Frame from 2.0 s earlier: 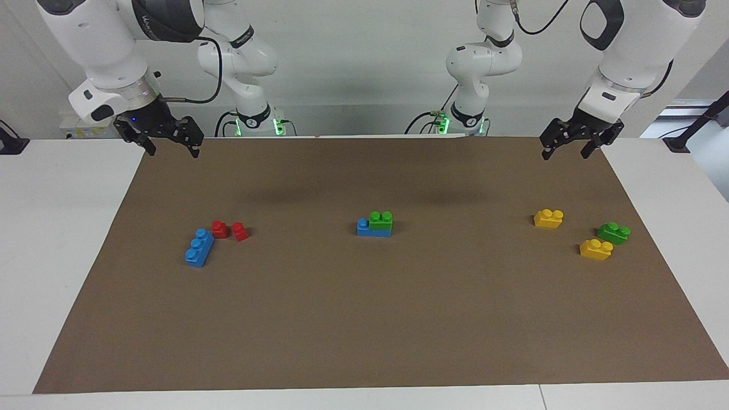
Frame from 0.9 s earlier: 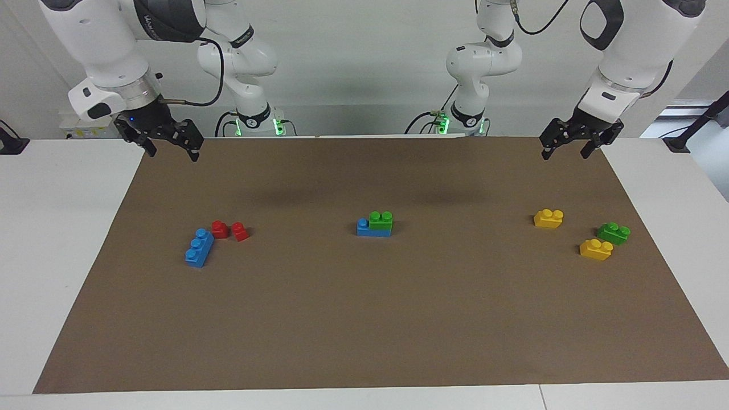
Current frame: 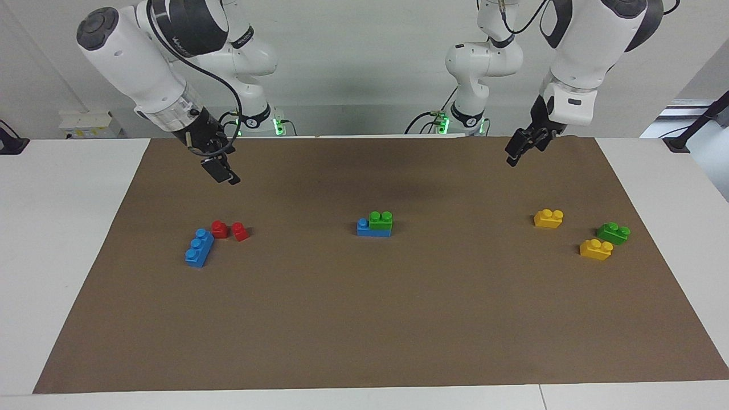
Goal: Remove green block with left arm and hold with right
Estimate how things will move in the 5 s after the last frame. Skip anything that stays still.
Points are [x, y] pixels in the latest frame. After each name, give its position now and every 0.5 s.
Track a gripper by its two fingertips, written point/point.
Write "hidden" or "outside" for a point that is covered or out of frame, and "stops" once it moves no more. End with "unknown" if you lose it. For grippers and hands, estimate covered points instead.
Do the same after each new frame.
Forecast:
robot's left gripper: [514, 164]/[540, 149] [473, 171]/[480, 147] [445, 177]/[443, 151] [422, 198]/[416, 172] [406, 213]/[398, 187] [398, 223]/[390, 197] [390, 231]/[383, 205] stops
robot's right gripper: [232, 153]/[236, 181] [275, 175]/[274, 205] [305, 187]/[304, 216] [320, 190]/[320, 217] [335, 189]/[336, 216] [342, 199]/[343, 224] [349, 205]/[350, 230] [352, 212]/[353, 236] [360, 214]/[361, 237] [360, 217]/[361, 239] [362, 224]/[362, 234]

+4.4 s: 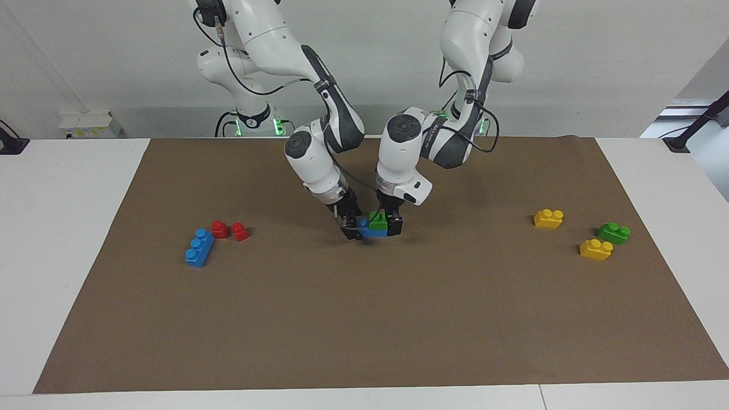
green block: [380, 220] [380, 219] [380, 218] [379, 218] [379, 218] [386, 212] [412, 208] [456, 217] [498, 221] [529, 226] [549, 234]
long blue block: [374, 229] [374, 228] [374, 227] [374, 227] [374, 228] [374, 228] [370, 227] [350, 228] [313, 233] [281, 238] [251, 243]
robot's left gripper: [391, 236]/[383, 211] [391, 236]/[383, 211] [391, 236]/[383, 211] [389, 233]/[384, 218] [386, 230]/[384, 220] [393, 221]/[390, 211] [419, 215]/[416, 205] [467, 227]/[466, 217] [505, 232]/[506, 222] [541, 236]/[542, 226] [560, 244]/[561, 235]
robot's right gripper: [360, 216]/[361, 239] [361, 222]/[362, 236] [362, 225]/[362, 234] [361, 226]/[361, 235] [360, 228]/[360, 237] [361, 227]/[361, 236] [360, 226]/[361, 235] [337, 229]/[338, 238] [298, 236]/[298, 246] [271, 239]/[271, 249] [238, 244]/[238, 255]

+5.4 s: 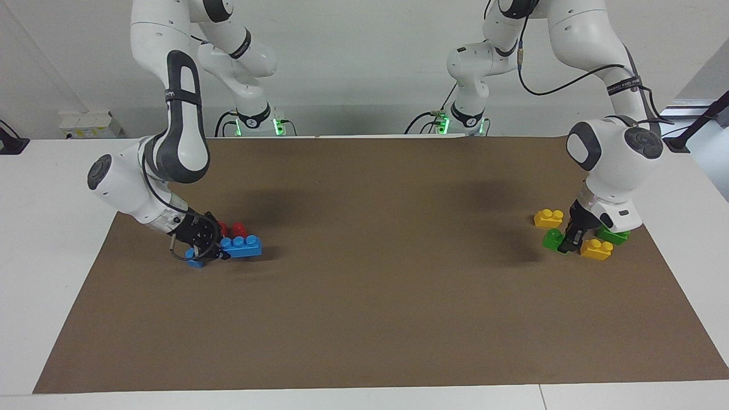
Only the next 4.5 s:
green block: [556, 240] [554, 250] [552, 259] [551, 263] stops
long blue block: [240, 247] [240, 256] [240, 264] stops
robot's left gripper: [564, 252]/[566, 243] [563, 264]/[565, 255] [559, 273]/[561, 264] [559, 276]/[563, 262] [565, 279]/[571, 257] [571, 264]/[578, 241] [564, 241]/[579, 220] [559, 197]/[587, 185] [548, 157]/[584, 152] [549, 142]/[586, 139]
robot's right gripper: [230, 247]/[229, 258] [229, 260]/[228, 271] [229, 265]/[228, 275] [230, 266]/[229, 278] [226, 250]/[223, 278] [214, 229]/[215, 256] [184, 198]/[204, 217] [170, 172]/[206, 177] [165, 166]/[204, 168] [159, 166]/[199, 168]

